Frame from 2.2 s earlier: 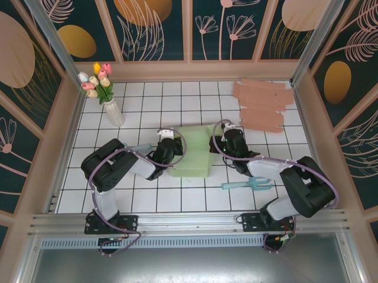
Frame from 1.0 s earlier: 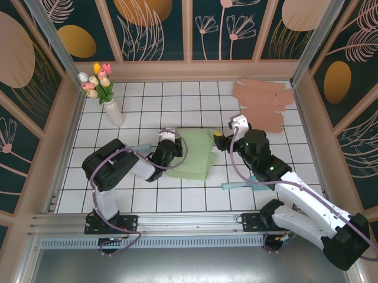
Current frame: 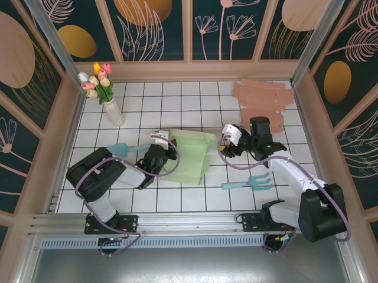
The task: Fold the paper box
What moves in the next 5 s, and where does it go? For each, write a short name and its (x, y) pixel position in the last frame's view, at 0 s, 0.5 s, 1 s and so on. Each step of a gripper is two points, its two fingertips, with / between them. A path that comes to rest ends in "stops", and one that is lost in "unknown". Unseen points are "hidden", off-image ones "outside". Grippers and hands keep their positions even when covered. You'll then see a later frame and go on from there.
green paper box: (188, 156) (188, 155) (188, 154) (187, 151) (191, 149) (194, 147) (194, 147) (193, 147) (192, 147) (189, 146) (189, 145)
robot's left gripper: (173, 137)/(174, 138) (174, 136)/(175, 136) (173, 136)/(174, 136) (171, 135)/(172, 135) (174, 135)/(175, 135) (174, 136)/(175, 135) (170, 136)/(171, 136) (171, 136)/(172, 136) (172, 134)/(173, 134) (174, 129)/(175, 130) (185, 127)/(186, 128)
robot's right gripper: (219, 146)/(225, 132) (214, 144)/(218, 132) (208, 145)/(212, 136) (200, 138)/(204, 133) (204, 130)/(208, 127) (209, 125)/(212, 124) (204, 127)/(210, 125) (206, 128)/(208, 127) (206, 129)/(219, 126) (222, 131)/(239, 129) (236, 135)/(252, 135)

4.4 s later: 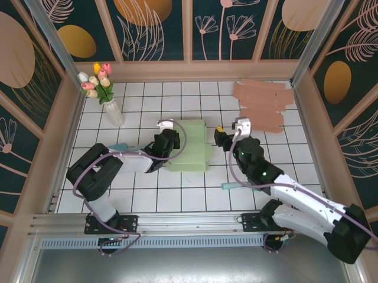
robot's left gripper: (171, 131)/(172, 131) (185, 124)/(186, 125) (181, 134)/(181, 135) (183, 120)/(187, 126) (174, 100)/(186, 104) (165, 122)/(181, 120) (177, 127)/(190, 124) (181, 128)/(188, 127) (179, 120)/(188, 120) (169, 126)/(189, 119) (175, 131)/(185, 128)
robot's right gripper: (219, 127)/(236, 124) (232, 136)/(249, 135) (244, 136)/(259, 136) (246, 135)/(262, 137) (243, 137)/(259, 138) (241, 138)/(256, 139) (234, 140)/(250, 139) (225, 144)/(239, 139) stops

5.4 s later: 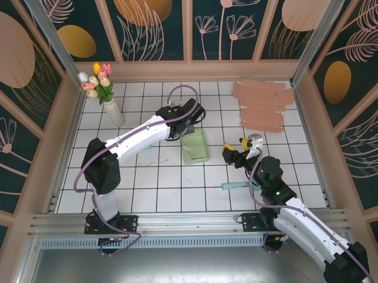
green paper box: (194, 145) (184, 140) (189, 139) (194, 139) (197, 141) (197, 142) (196, 147) (198, 146) (198, 146) (197, 147) (197, 150)
robot's left gripper: (179, 128)/(180, 128) (182, 116)/(183, 116) (191, 125)/(191, 125) (198, 126)/(198, 127) (200, 128)/(200, 129) (200, 129)/(200, 129) (200, 130)/(200, 131) (177, 118)/(186, 127) (150, 106)/(161, 103) (175, 124)/(184, 120) (176, 128)/(187, 122)
robot's right gripper: (225, 144)/(240, 139) (224, 144)/(239, 139) (221, 137)/(234, 127) (217, 121)/(224, 106) (214, 131)/(217, 119) (207, 136)/(208, 128) (207, 133)/(207, 133) (209, 135)/(210, 135) (210, 136)/(210, 136) stops

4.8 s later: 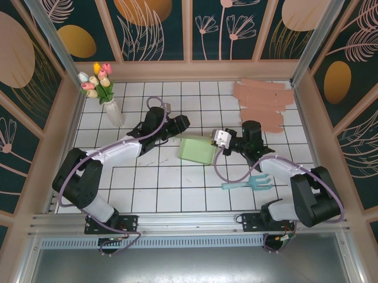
robot's left gripper: (179, 126)/(188, 122) (173, 127)/(186, 120) (175, 133)/(187, 122) (179, 140)/(190, 129) (162, 122)/(176, 113) (162, 131)/(176, 120) (175, 135)/(187, 124) (178, 134)/(188, 125) (177, 143)/(185, 136) (176, 147)/(184, 140) (172, 146)/(181, 139)
robot's right gripper: (209, 138)/(209, 138) (209, 138)/(209, 138) (209, 138)/(209, 138) (208, 141)/(208, 141) (208, 141)/(208, 141) (208, 142)/(208, 142) (207, 139)/(207, 139) (205, 139)/(205, 139) (205, 145)/(206, 142) (207, 154)/(209, 141) (212, 148)/(218, 135)

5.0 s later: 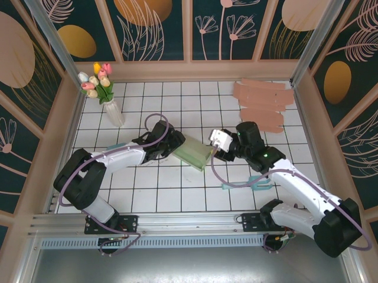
robot's left gripper: (173, 146)/(182, 139) (170, 149)/(179, 141) (168, 150)/(177, 143) (155, 147)/(167, 139) (167, 139)/(182, 136) (170, 143)/(186, 137) (172, 148)/(188, 143) (170, 147)/(188, 141) (172, 152)/(189, 144) (174, 153)/(189, 145) (174, 154)/(189, 146)
robot's right gripper: (212, 150)/(217, 137) (210, 140)/(223, 140) (202, 152)/(216, 154) (201, 150)/(214, 150) (203, 147)/(214, 145) stops

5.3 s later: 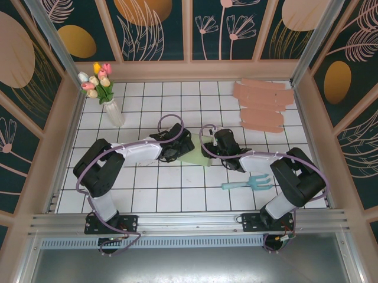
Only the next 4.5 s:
robot's right gripper: (204, 146)/(213, 144) (204, 148)/(214, 145) (214, 154)/(222, 154) (207, 162)/(214, 162) (203, 162)/(211, 162) (204, 160)/(210, 160) (205, 159)/(210, 159) (207, 161)/(212, 160) (207, 157)/(213, 157) (208, 148)/(215, 148)

